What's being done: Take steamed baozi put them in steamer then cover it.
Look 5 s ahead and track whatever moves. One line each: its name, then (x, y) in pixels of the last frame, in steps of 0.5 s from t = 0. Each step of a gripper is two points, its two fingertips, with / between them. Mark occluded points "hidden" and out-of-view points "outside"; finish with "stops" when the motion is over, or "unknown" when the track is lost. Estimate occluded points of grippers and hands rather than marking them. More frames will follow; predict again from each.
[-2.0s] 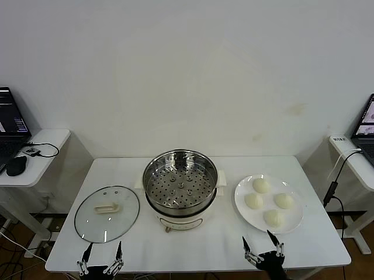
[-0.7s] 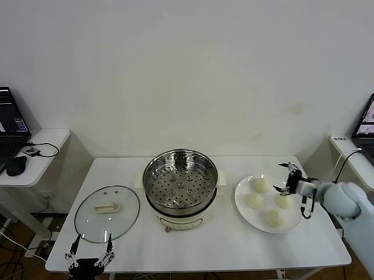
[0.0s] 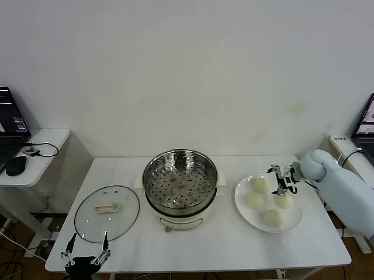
white baozi: (261, 185) (261, 185) (261, 185) (261, 185) (262, 178) (256, 152) (217, 143) (190, 160) (181, 166) stops
robot's left gripper: (75, 234)/(105, 232) (74, 234)/(104, 233) (73, 234)/(104, 233) (74, 234)/(104, 233) (74, 232)/(104, 230) (78, 229)/(108, 228) (73, 228)/(104, 227) (71, 229)/(102, 228) (68, 228)/(99, 226) (67, 227)/(99, 225) (68, 223)/(99, 222)
robot's right gripper: (267, 176)/(271, 195) (264, 178)/(268, 196) (261, 178)/(266, 195) (262, 179)/(265, 193) (262, 168)/(265, 183) (248, 140)/(252, 157) (206, 139)/(214, 155) (183, 156)/(195, 169) (174, 163)/(188, 172) (170, 160)/(187, 171) (193, 142)/(208, 159)

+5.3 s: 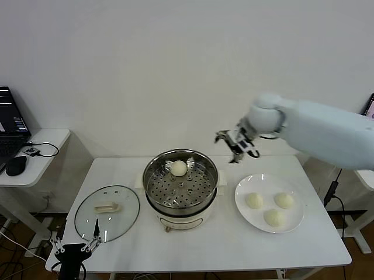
white baozi: (254, 201) (254, 201) (254, 201) (254, 200) (254, 199) (253, 185) (245, 163) (212, 149) (189, 162) (167, 176) (161, 180)
robot's left gripper: (65, 221)/(96, 219) (64, 220)/(95, 219) (61, 223)/(92, 222) (58, 223)/(89, 222) (57, 224)/(88, 222) (57, 222)/(88, 220) (60, 218)/(91, 217) (57, 217)/(88, 215) stops
robot's right gripper: (227, 148)/(238, 168) (257, 178)/(264, 199) (261, 190)/(267, 211) (253, 191)/(258, 210) (251, 194)/(255, 208) (254, 186)/(258, 200) (241, 149)/(245, 164) (197, 147)/(200, 162) (172, 167)/(173, 182) (163, 172)/(163, 188) (165, 167)/(166, 188)

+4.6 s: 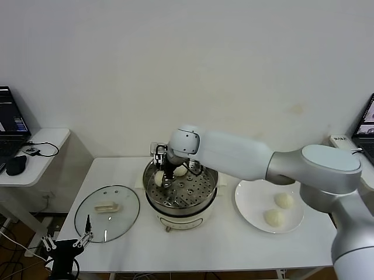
white baozi: (274, 218) (274, 218) (274, 218) (274, 218) (274, 217) (274, 217) (274, 216) (274, 212) (255, 169) (218, 158) (194, 168)
robot's right gripper: (162, 173)/(162, 188) (169, 163)/(170, 184) (220, 157)/(227, 178) (265, 180)/(274, 201) (275, 202)/(285, 223) (276, 210)/(285, 230) (273, 212)/(279, 227) (273, 205)/(278, 218) (257, 160)/(261, 174) (211, 146)/(217, 161) (180, 174)/(190, 186)

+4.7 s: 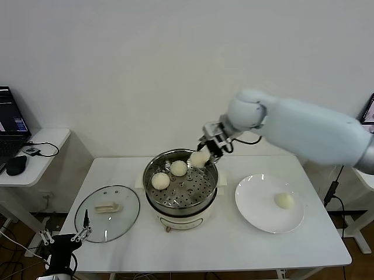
white baozi: (199, 159) (191, 175) (183, 190) (179, 196) stops
white baozi: (284, 201) (284, 201) (284, 201) (284, 201) (284, 201) (284, 201) (284, 201) (284, 200) (285, 200) (286, 197) (280, 169)
robot's left gripper: (53, 212)/(85, 210) (52, 212)/(84, 210) (52, 211)/(84, 209) (50, 208)/(82, 206) (59, 204)/(90, 204) (61, 205)/(92, 205) (59, 205)/(90, 205) (57, 206)/(88, 206) (57, 206)/(88, 206) (57, 205)/(88, 205) (61, 203)/(92, 203)
robot's right gripper: (195, 156)/(202, 170) (177, 183)/(188, 194) (173, 190)/(189, 201) (186, 166)/(202, 184) (250, 169)/(257, 191) (290, 192)/(295, 214) (292, 193)/(296, 213) (286, 191)/(289, 210) (286, 195)/(288, 210) (288, 191)/(289, 204) (279, 161)/(280, 176)

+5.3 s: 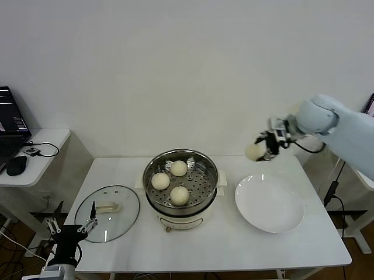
white baozi: (254, 152) (210, 155) (197, 174) (198, 178) stops
robot's left gripper: (61, 202)/(92, 202) (54, 203)/(86, 202) (54, 202)/(86, 201) (54, 202)/(86, 201) (52, 201)/(84, 200) (54, 202)/(85, 200) (58, 204)/(89, 204) (73, 195)/(93, 206) (93, 201)/(102, 216) (100, 195)/(106, 210) (101, 186)/(106, 201)
robot's right gripper: (253, 145)/(255, 161) (211, 150)/(212, 166) (199, 168)/(200, 183) (201, 172)/(202, 187) (201, 158)/(201, 179) (205, 142)/(195, 163) (239, 140)/(218, 155) (308, 175)/(280, 177) (342, 204)/(312, 202) (352, 218)/(320, 213) (355, 223)/(323, 218)

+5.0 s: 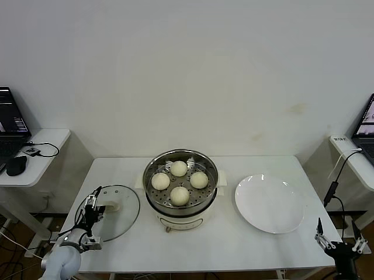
glass lid with cream handle: (108, 213) (108, 213) (103, 209) (99, 204) (102, 197) (119, 188) (135, 179) (158, 176) (173, 177) (180, 180) (181, 181)
robot's left gripper: (101, 186)/(106, 201) (100, 186)/(105, 200) (104, 192)/(106, 196) (99, 189)/(100, 190) (83, 173)/(84, 175) (92, 153)/(93, 154) (127, 152)/(128, 154) (155, 150)/(156, 152) (172, 150)/(172, 151) (179, 154)/(179, 155) (180, 155)/(180, 157)
robot's right gripper: (355, 223)/(323, 218) (354, 224)/(321, 220) (353, 224)/(321, 220) (348, 223)/(317, 219) (343, 220)/(313, 217) (340, 220)/(310, 217) (333, 221)/(304, 218) (326, 222)/(298, 221) (320, 224)/(292, 223) (317, 225)/(290, 225) (315, 226)/(288, 226)

